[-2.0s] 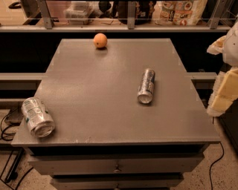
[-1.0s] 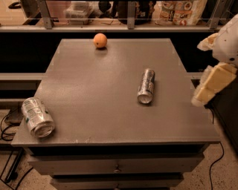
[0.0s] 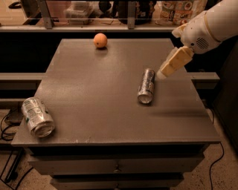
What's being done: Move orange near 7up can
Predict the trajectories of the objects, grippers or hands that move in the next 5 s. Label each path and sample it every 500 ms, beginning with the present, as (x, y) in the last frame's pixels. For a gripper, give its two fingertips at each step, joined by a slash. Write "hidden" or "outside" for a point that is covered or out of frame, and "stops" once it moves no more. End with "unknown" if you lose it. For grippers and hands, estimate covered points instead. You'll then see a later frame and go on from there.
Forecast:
robot gripper with yellow fingers: (160, 76)/(173, 33) (152, 72)/(167, 33) (137, 66)/(155, 34) (120, 59)/(138, 35) (112, 58)/(130, 34) (103, 56)/(122, 33) (101, 52)/(120, 31) (99, 49)/(118, 32) (96, 50)/(114, 33) (93, 51)/(110, 34) (90, 52)/(105, 36)

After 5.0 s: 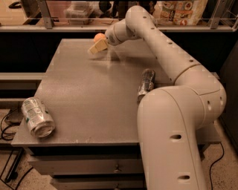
orange: (100, 40) (98, 41) (95, 41) (94, 40) (94, 38) (94, 39) (92, 50) (90, 52) (87, 55) (74, 62) (64, 71)
robot gripper with yellow fingers: (90, 52)/(105, 36) (90, 50)/(99, 38) (91, 47)/(95, 40) (90, 46)/(94, 38) (91, 46)/(94, 36) (91, 48)/(95, 37) (88, 59)/(92, 48) (86, 61)/(90, 50) (84, 63)/(88, 52) (72, 72)/(75, 60) (63, 80)/(66, 68)

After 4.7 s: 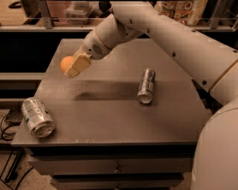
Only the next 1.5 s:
orange: (69, 65) (62, 74) (60, 80) (62, 86)
robot gripper with yellow fingers: (68, 75)/(71, 63) (61, 83)/(64, 71) (60, 90)/(62, 77) (61, 95)/(64, 83)

